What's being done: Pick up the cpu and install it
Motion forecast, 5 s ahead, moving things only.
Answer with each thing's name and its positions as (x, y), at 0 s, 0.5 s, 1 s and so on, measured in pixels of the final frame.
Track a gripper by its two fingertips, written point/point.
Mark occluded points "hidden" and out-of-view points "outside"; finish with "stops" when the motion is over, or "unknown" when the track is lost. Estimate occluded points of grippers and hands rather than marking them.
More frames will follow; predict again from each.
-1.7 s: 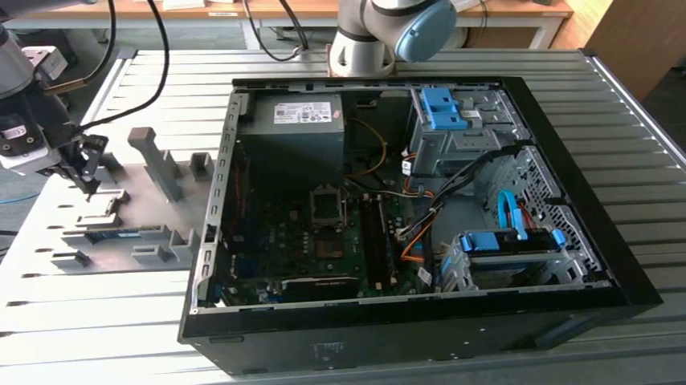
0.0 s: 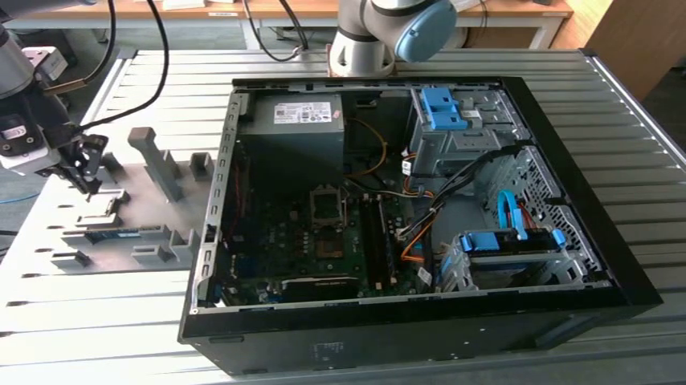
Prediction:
gripper: (97, 193)/(94, 193) (104, 193)/(87, 194) (108, 192)/(82, 193) (108, 192)/(82, 193) (108, 192)/(82, 193) (110, 192)/(79, 193) (110, 191)/(80, 193) (111, 193)/(80, 196) (112, 195)/(82, 198) (112, 198)/(82, 202) (114, 202)/(84, 206)

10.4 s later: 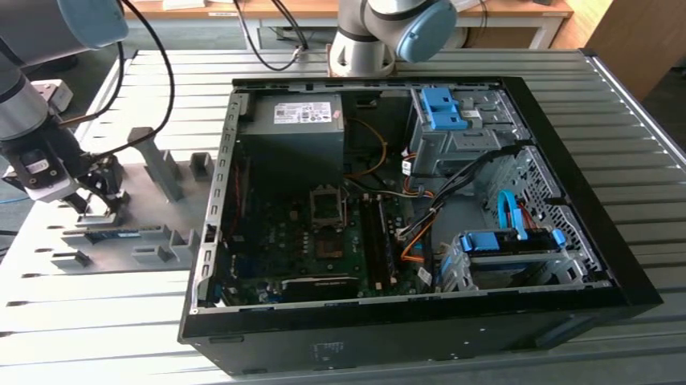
square silver CPU chip: (100, 206) (100, 206) (100, 206) (100, 206) (100, 206) (100, 206) (96, 203) (87, 195) (79, 187) (72, 179) (66, 173)
gripper: (119, 209)/(89, 213) (119, 209)/(89, 213) (117, 210)/(90, 213) (117, 210)/(92, 213) (117, 210)/(92, 213) (117, 210)/(92, 213) (114, 207)/(89, 210) (107, 199)/(81, 201) (99, 190)/(72, 193) (93, 183)/(65, 186) (87, 176)/(58, 179)

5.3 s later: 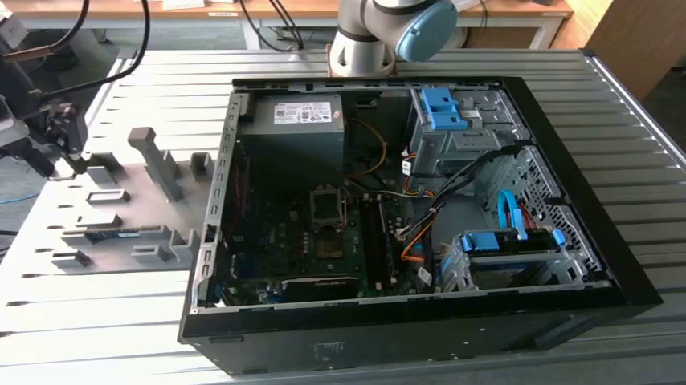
square silver CPU chip: (63, 170) (59, 166) (54, 161) (50, 157) (47, 153) (43, 149) (38, 145) (34, 141) (29, 136) (25, 130) (19, 124)
gripper: (84, 174)/(56, 177) (81, 169)/(51, 172) (77, 165)/(47, 168) (73, 161)/(43, 164) (70, 157)/(39, 160) (66, 153)/(35, 156) (63, 149)/(32, 153) (60, 145)/(28, 149) (55, 141)/(23, 144) (50, 135)/(17, 138) (44, 128)/(10, 131)

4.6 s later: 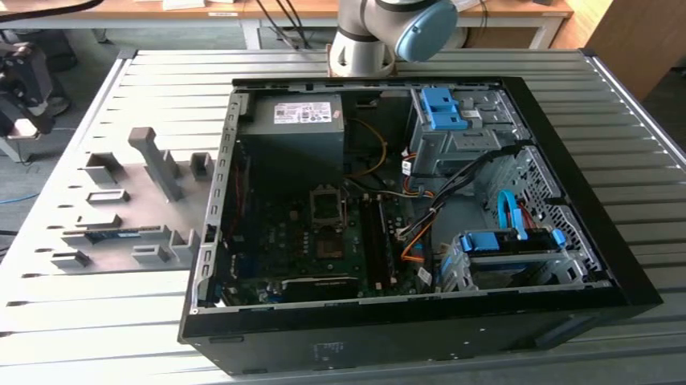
square silver CPU chip: (24, 129) (17, 123) (13, 117) (10, 113) (13, 113) (16, 113) (20, 112) (30, 112) (41, 112) (53, 112) (64, 112)
gripper: (49, 133)/(16, 137) (43, 127)/(9, 130) (37, 121)/(3, 124) (36, 118)/(1, 122) (36, 118)/(1, 122) (36, 118)/(1, 122) (45, 118)/(10, 121) (58, 118)/(24, 121) (68, 118)/(34, 121) (79, 117)/(45, 120) (89, 117)/(55, 120)

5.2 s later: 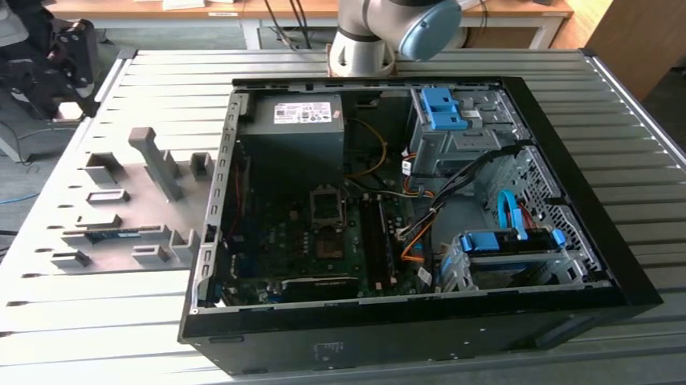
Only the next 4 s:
square silver CPU chip: (69, 112) (79, 112) (90, 112) (100, 111) (110, 111) (121, 111) (131, 111) (143, 111) (156, 110)
gripper: (94, 117)/(60, 120) (104, 116)/(70, 120) (114, 116)/(80, 119) (123, 116)/(89, 119) (133, 115)/(100, 118) (144, 115)/(111, 118) (154, 115)/(120, 118) (165, 114)/(132, 117) (177, 114)/(144, 117)

